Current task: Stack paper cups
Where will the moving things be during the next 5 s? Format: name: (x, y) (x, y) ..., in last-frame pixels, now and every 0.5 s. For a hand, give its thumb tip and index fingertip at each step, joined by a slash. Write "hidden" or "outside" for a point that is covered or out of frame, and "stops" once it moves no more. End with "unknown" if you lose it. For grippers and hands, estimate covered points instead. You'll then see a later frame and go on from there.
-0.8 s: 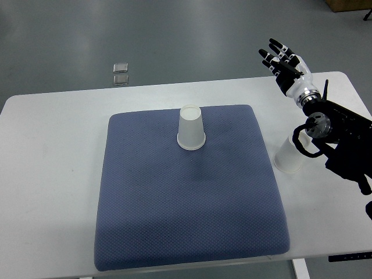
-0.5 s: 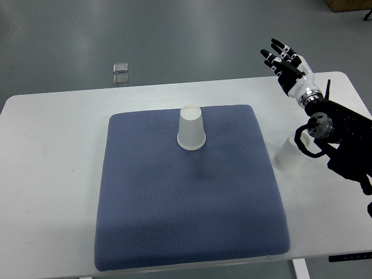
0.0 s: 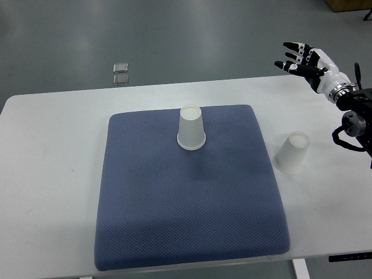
white paper cup: (292, 152) (292, 152) (292, 152) (292, 152) (292, 152) (292, 152) (292, 152) (291, 153) (289, 149) (288, 142) (275, 112)
five-fingered robot hand: (276, 63)/(284, 44) (301, 91)/(298, 67) (327, 113)/(313, 90) (328, 131)/(309, 109) (312, 145)/(293, 125) (296, 159)/(276, 140) (295, 164)/(275, 145) (292, 164)/(274, 147) (289, 159)/(274, 144) (288, 151)/(273, 137) (274, 121)/(259, 108)

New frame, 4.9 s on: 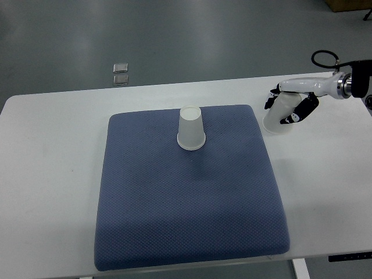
white paper cup: (281, 113) (247, 109) (212, 105) (191, 102) (191, 102) (190, 114) (191, 126) stops
five-fingered robot hand: (281, 122)/(266, 108) (247, 118)/(230, 106) (213, 114)/(194, 104) (192, 111)/(173, 102) (191, 113)/(172, 103) (191, 119)/(170, 108) (187, 109)/(162, 92) (185, 75)/(168, 49) (210, 56)/(208, 29) (231, 57)/(237, 38) (239, 66)/(245, 52)

